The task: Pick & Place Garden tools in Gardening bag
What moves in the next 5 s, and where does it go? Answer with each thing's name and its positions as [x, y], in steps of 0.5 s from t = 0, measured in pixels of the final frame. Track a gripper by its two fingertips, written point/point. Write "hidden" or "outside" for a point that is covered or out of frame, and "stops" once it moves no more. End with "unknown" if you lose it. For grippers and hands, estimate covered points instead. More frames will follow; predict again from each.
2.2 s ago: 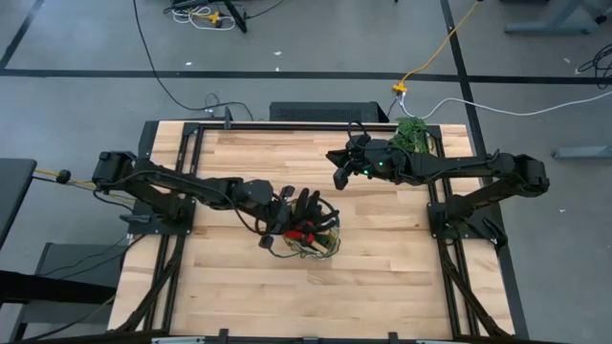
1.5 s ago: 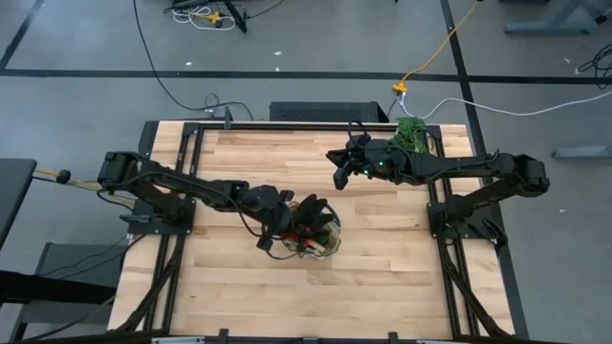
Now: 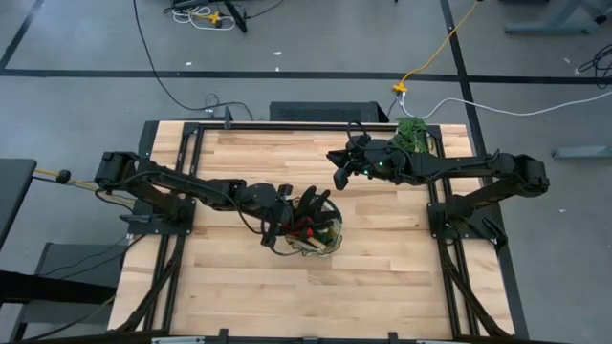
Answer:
robot's left gripper: [303, 218]/[300, 230] [303, 215]/[299, 232] [303, 209]/[298, 230] [306, 216]/[300, 236] [305, 226]/[301, 242] [308, 217]/[306, 231] [309, 214]/[306, 227] [301, 202]/[299, 216] [274, 181]/[273, 196] [252, 182]/[252, 195] [239, 183]/[240, 196]
robot's right gripper: [327, 156]/[328, 154] [327, 156]/[328, 154] [327, 156]/[328, 154] [327, 156]/[328, 154] [327, 156]/[328, 154] [327, 156]/[328, 154] [327, 156]/[329, 154] [326, 156]/[328, 153] [322, 177]/[323, 174] [343, 190]/[344, 187] [365, 187]/[366, 184]

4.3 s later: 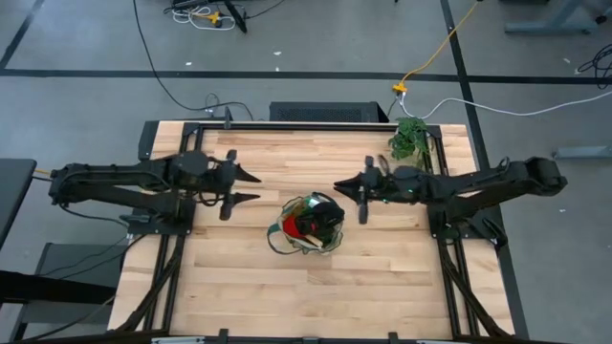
robot's left gripper: [261, 181]/[260, 195] [242, 182]/[242, 195] stops
robot's right gripper: [332, 187]/[332, 184] [359, 186]/[360, 184] [366, 189]/[367, 187] [366, 190]/[366, 187] [382, 181]/[383, 179] [411, 168]/[411, 165] [419, 164]/[418, 162] [391, 199]/[390, 196] [384, 202]/[384, 199] stops

